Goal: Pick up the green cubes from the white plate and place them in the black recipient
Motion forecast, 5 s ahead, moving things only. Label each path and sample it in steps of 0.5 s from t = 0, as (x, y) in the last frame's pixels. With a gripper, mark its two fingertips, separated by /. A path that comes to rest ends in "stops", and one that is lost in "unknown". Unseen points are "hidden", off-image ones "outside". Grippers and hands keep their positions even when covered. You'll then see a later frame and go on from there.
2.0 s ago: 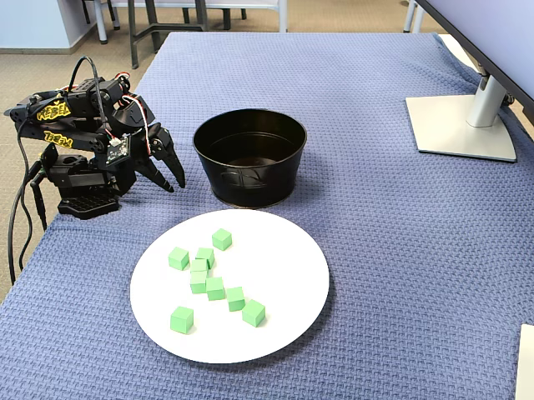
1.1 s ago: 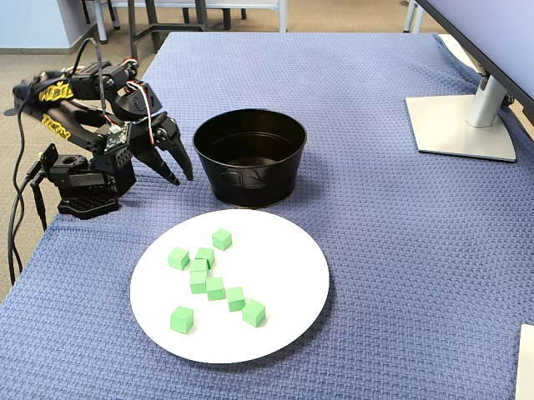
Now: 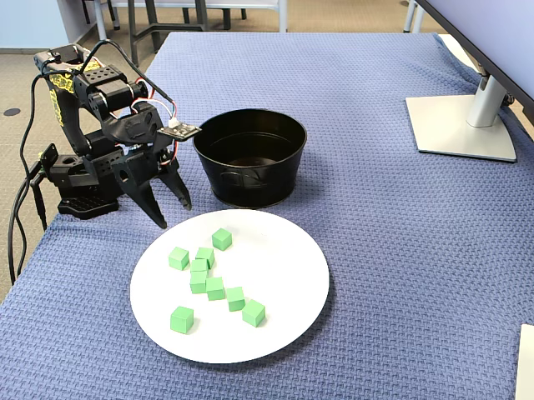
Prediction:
green cube: (179, 258) (179, 258) (179, 258) (182, 258) (191, 226) (201, 142) (241, 123) (260, 151) (264, 157) stops
gripper: (169, 231)/(185, 220) (171, 262)/(185, 251) (173, 272)/(187, 260) (177, 271)/(180, 269) (187, 236)/(190, 234) (200, 152)/(203, 150) (240, 122)/(250, 113) (228, 162)/(246, 153) (218, 211)/(227, 217) (221, 214)/(233, 222) (216, 226)/(229, 235)

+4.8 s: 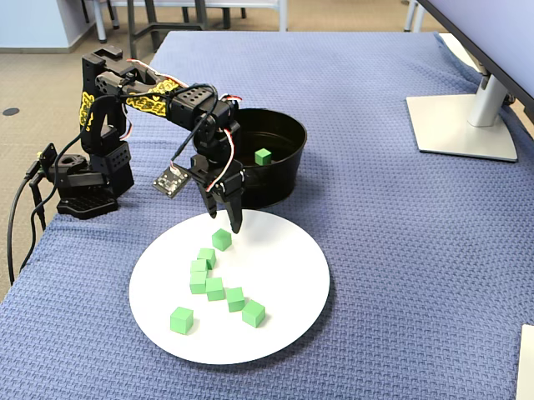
green cube: (222, 239) (222, 239) (219, 217) (216, 196) (237, 134) (262, 171) stops
gripper: (217, 220)/(230, 229) (216, 234)/(229, 242) (217, 237)/(219, 238) (215, 194)/(217, 195) (236, 137)/(238, 137) (242, 133)/(265, 125) (214, 205)/(217, 204) (199, 246)/(213, 243) (196, 261)/(219, 256) (193, 263)/(210, 260) (195, 265)/(198, 264)

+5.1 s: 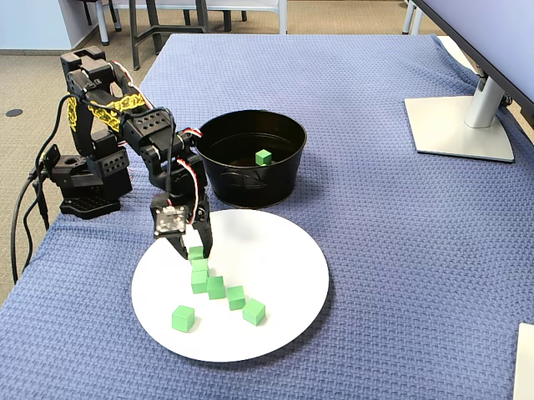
green cube: (196, 255) (209, 172) (241, 141) (239, 148) (237, 156) (236, 160) stops
green cube: (199, 269) (199, 269) (199, 269) (199, 269) (199, 269) (199, 269) (199, 269) (199, 269) (190, 234) (200, 183) (239, 121)
gripper: (192, 261)/(195, 260) (204, 172)/(206, 172) (232, 122)/(244, 116) (218, 172)/(239, 162) (187, 254)/(209, 244) (179, 272)/(200, 264) (184, 275)/(203, 269) (192, 277)/(205, 274) (189, 265)/(193, 264) (194, 157)/(197, 155) (234, 118)/(243, 113)

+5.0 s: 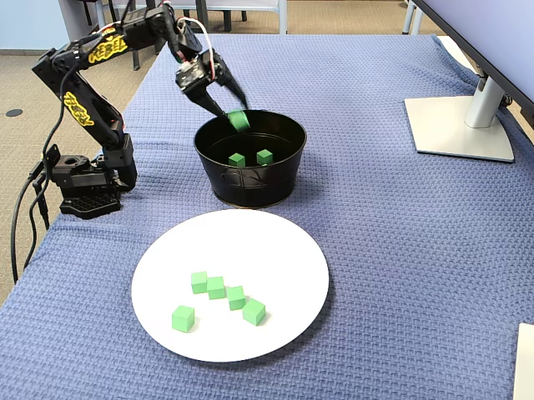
green cube: (239, 121) (244, 143) (248, 156) stops
green cube: (199, 283) (199, 283) (199, 283) (199, 283) (199, 283) (190, 282) (189, 258) (228, 199) (253, 164) (256, 164) (260, 163)
gripper: (234, 118)/(243, 113) (217, 166)/(230, 158) (188, 245)/(212, 240) (174, 272)/(201, 266) (178, 285)/(201, 280) (180, 293)/(185, 292) (177, 251)/(181, 250) (223, 122)/(225, 120) (226, 141)/(248, 123) (187, 251)/(210, 244) (196, 279)/(218, 273)

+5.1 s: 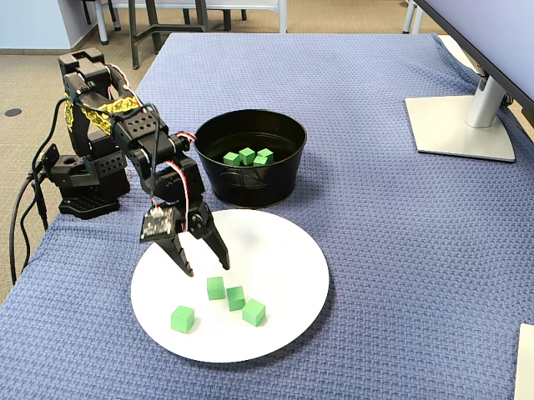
green cube: (215, 288) (215, 288) (209, 289) (210, 252) (225, 154) (243, 143) (241, 165) (241, 170) stops
gripper: (196, 279)/(217, 275) (199, 287)/(220, 286) (205, 291)/(208, 291) (200, 259)/(203, 258) (234, 144)/(236, 142) (234, 117)/(256, 97) (190, 237)/(193, 236) (174, 285)/(198, 286) (165, 308)/(188, 313) (171, 321)/(195, 328) (172, 323)/(176, 324)

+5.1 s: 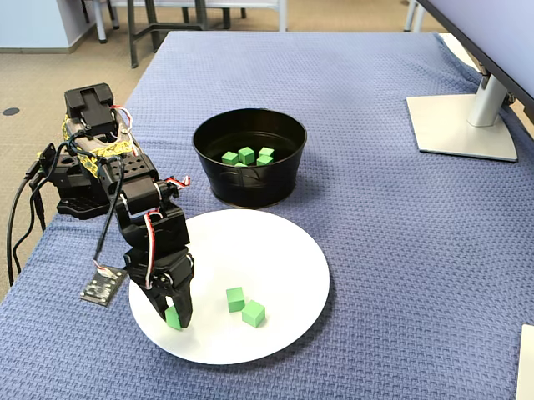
green cube: (175, 317) (210, 208) (238, 122) hidden hidden hidden hidden hidden hidden hidden hidden
green cube: (235, 298) (235, 298) (235, 298) (235, 298) (235, 298) (235, 298) (235, 298) (235, 298) (229, 298) (227, 232) (230, 123)
gripper: (172, 323)/(175, 324) (186, 196)/(188, 196) (244, 126)/(246, 124) (237, 151)/(259, 133) (196, 261)/(210, 258) (212, 286)/(226, 283) (222, 293)/(248, 287) (228, 299)/(250, 295) (225, 304)/(231, 303) (198, 251)/(202, 251) (231, 126)/(234, 125)

